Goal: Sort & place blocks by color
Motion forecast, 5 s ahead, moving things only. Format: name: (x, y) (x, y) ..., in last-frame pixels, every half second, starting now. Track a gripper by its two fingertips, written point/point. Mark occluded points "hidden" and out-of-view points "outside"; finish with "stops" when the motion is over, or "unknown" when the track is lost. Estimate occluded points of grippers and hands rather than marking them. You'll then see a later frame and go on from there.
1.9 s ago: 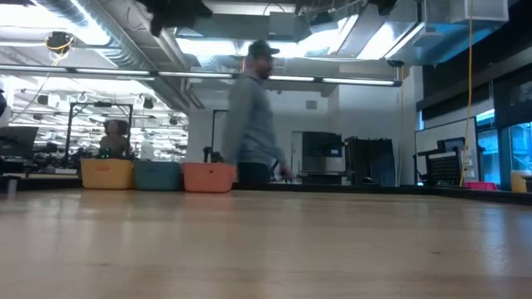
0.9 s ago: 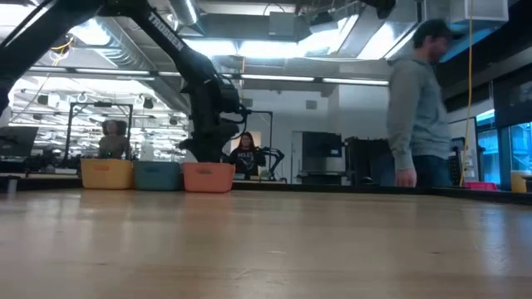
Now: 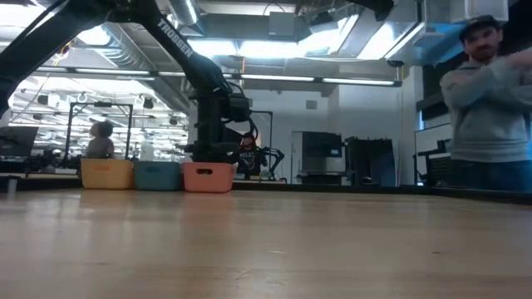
robot's left gripper: (207, 181)/(213, 183) (207, 176)/(216, 178) (243, 107)/(253, 100) (243, 16)/outside outside stops
robot's right gripper: outside outside outside outside outside outside/(350, 4) outside outside outside outside outside

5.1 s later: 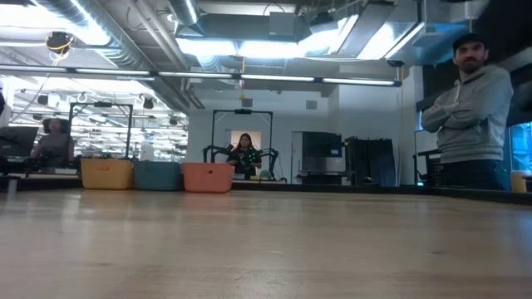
teal block: hidden (377, 72) (283, 21) hidden hidden hidden hidden hidden hidden hidden hidden
robot's right gripper: outside (300, 73)/(302, 95) outside outside outside outside outside outside outside outside/(258, 6) outside/(339, 16)

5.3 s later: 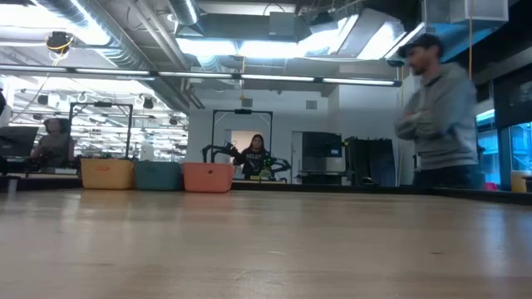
teal block: hidden hidden (198, 26) (208, 118) hidden hidden hidden hidden hidden hidden hidden
robot's left gripper: outside outside (222, 14)/(224, 3) (219, 123)/(225, 119) (205, 173)/(211, 171) (199, 181)/(204, 182) (204, 174)/(212, 175) (247, 99)/(253, 91) (244, 2)/outside outside outside
robot's right gripper: outside/(362, 4) outside outside outside/(363, 10) outside/(366, 20) outside/(366, 20) outside/(366, 20) outside/(366, 20) outside/(365, 20) outside outside

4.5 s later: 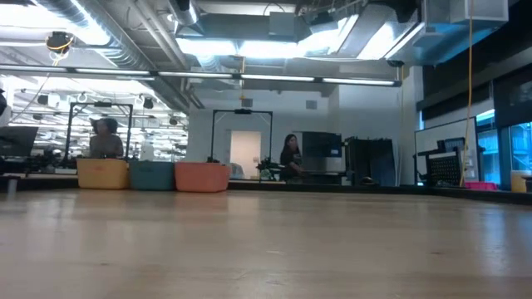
robot's left gripper: outside outside outside (85, 63)/(100, 46) outside outside outside outside outside (215, 48)/(219, 32) outside

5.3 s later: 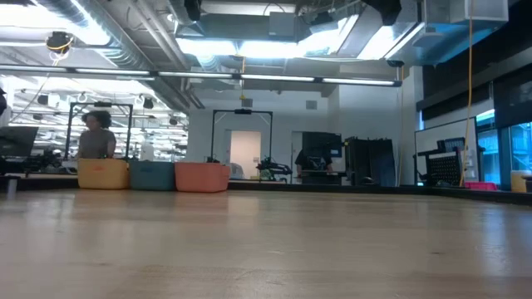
teal block: hidden hidden (219, 58) (219, 135) (213, 163) hidden hidden hidden hidden hidden hidden
robot's left gripper: outside outside (229, 65)/(235, 59) (225, 151)/(233, 147) (217, 168)/(227, 165) (214, 170)/(224, 168) (205, 172)/(215, 170) (211, 168)/(220, 166) (204, 177)/(214, 176) stops

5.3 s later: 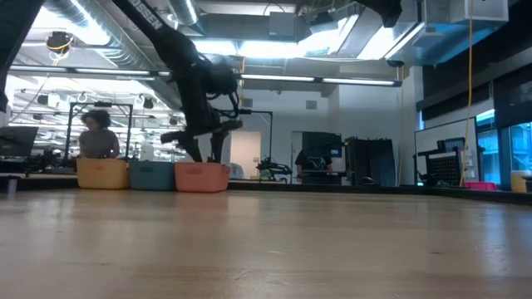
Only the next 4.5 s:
robot's left gripper: (204, 167)/(218, 164) (228, 75)/(238, 66) outside outside outside outside outside outside outside outside

